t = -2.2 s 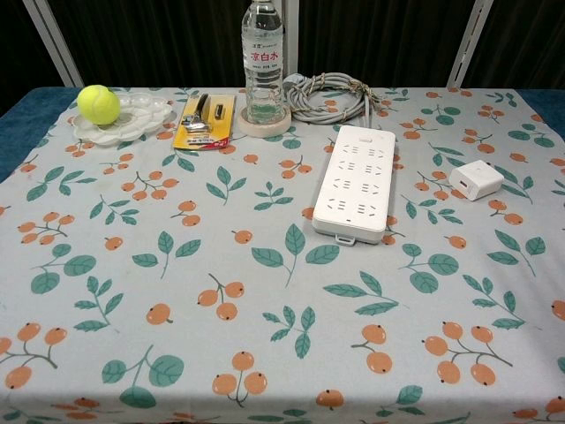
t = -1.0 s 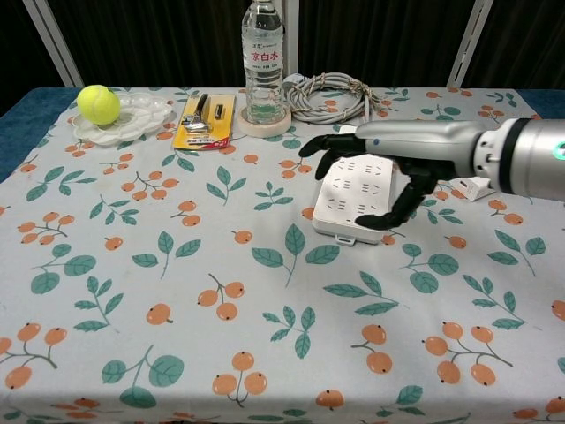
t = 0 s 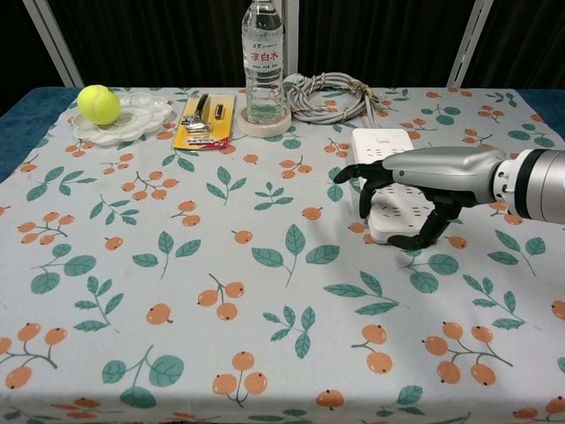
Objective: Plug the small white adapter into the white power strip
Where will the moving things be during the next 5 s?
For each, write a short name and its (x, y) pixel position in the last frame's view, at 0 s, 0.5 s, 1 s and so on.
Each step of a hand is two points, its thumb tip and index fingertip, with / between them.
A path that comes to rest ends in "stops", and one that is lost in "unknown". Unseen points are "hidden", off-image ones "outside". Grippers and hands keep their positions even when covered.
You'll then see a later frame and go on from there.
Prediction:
small white adapter: hidden (476, 180) (476, 180) (476, 180) (475, 179) (470, 174) (471, 172) (478, 173) (478, 170) stops
five-fingered robot hand: (389, 240)/(364, 216) (446, 179)/(416, 128) (486, 190)/(469, 155) (486, 196)/(470, 160) (486, 199)/(471, 165) (471, 191)/(458, 162) (472, 185)/(459, 162) (479, 182)/(468, 164) (481, 172)/(467, 159) (484, 173)/(463, 159) (482, 175)/(462, 160)

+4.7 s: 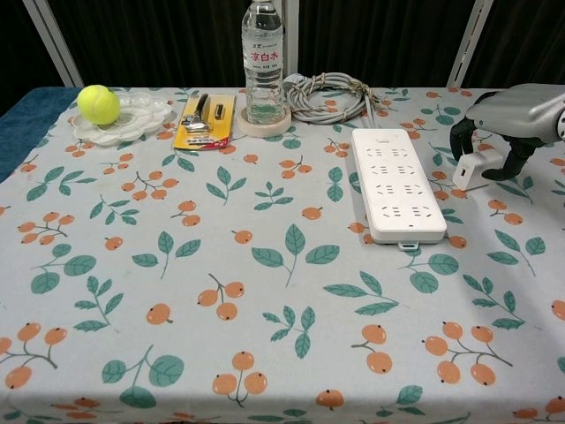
small white adapter: (478, 169) (478, 169) (466, 155) (459, 162) (457, 177) (470, 181) (478, 182) (478, 182) (478, 182) (476, 168) (464, 121)
five-fingered robot hand: (484, 175)/(459, 160) (480, 176)/(464, 160) (469, 159)/(460, 143) (464, 159)/(459, 144) (464, 175)/(457, 157) (483, 182)/(474, 162) (499, 192)/(483, 163) (506, 196)/(480, 161) (486, 190)/(467, 165) (486, 174)/(471, 150) (476, 125)/(456, 101)

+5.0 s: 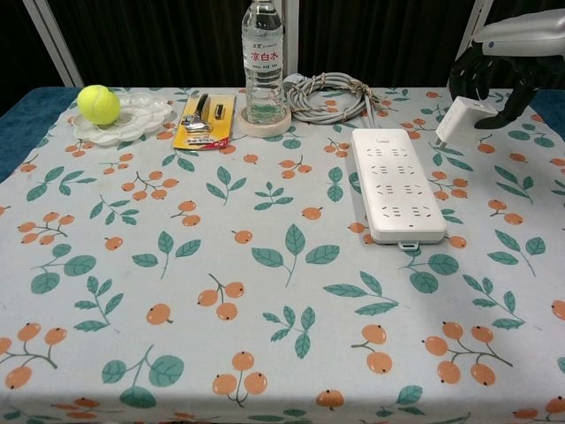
small white adapter: (464, 121) (431, 143) (424, 145) (421, 149) (416, 151) (416, 154) (419, 157) stops
five-fingered robot hand: (476, 125)/(456, 101) (441, 146)/(421, 123) (433, 148)/(416, 124) (430, 151)/(413, 127) (423, 155)/(405, 131) (422, 158)/(404, 134) (425, 163)/(406, 141) (437, 155)/(421, 138) (434, 124)/(424, 114) (414, 77)/(414, 81) (389, 65)/(402, 82)

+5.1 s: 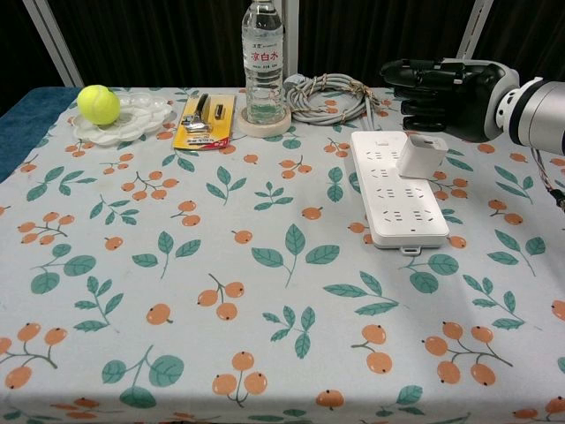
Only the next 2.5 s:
five-fingered robot hand: (382, 71)/(395, 89) (375, 91)/(389, 108) (362, 92)/(377, 110) (363, 97)/(378, 116) (444, 55)/(441, 48) outside

